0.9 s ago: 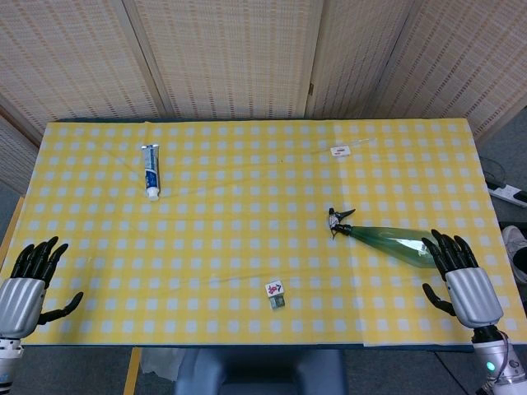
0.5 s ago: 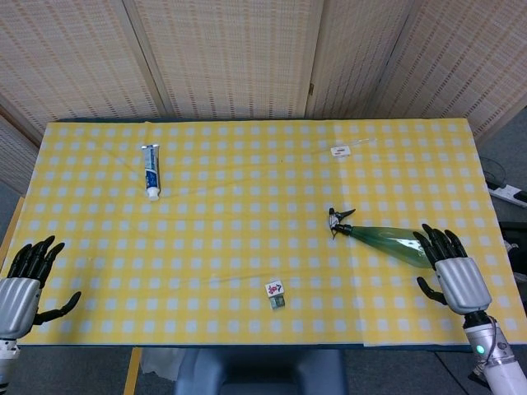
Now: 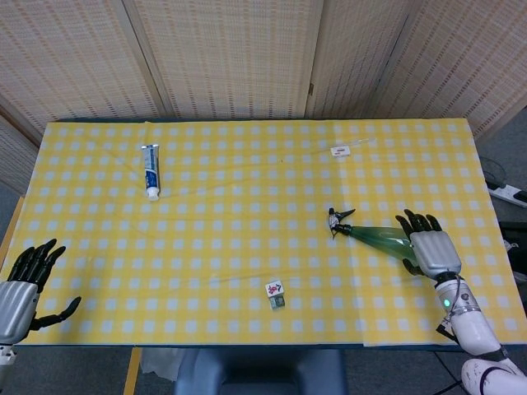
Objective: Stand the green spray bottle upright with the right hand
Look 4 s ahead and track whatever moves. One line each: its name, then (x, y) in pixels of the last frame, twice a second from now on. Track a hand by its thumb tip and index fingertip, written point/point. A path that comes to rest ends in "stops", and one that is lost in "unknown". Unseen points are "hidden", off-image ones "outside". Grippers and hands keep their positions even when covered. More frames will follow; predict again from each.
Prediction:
green spray bottle: (397, 242) (397, 242) (398, 244) (374, 218) (339, 212) (335, 218) (337, 224) (340, 226) (342, 226)
left hand: (80, 298)/(65, 247) (68, 290)/(49, 241) (68, 290)/(50, 241) (68, 289)/(49, 240) (68, 289)/(49, 239) (63, 288)/(43, 239) (62, 287)/(42, 238) (63, 287)/(43, 238) (67, 288)/(49, 239)
right hand: (404, 260)/(397, 216) (381, 260)/(373, 221) (379, 255)/(374, 224) (362, 231)/(363, 201) (333, 225)/(340, 195) (332, 229)/(341, 200) (338, 237)/(348, 206) (350, 241)/(362, 207) (381, 254)/(392, 210)

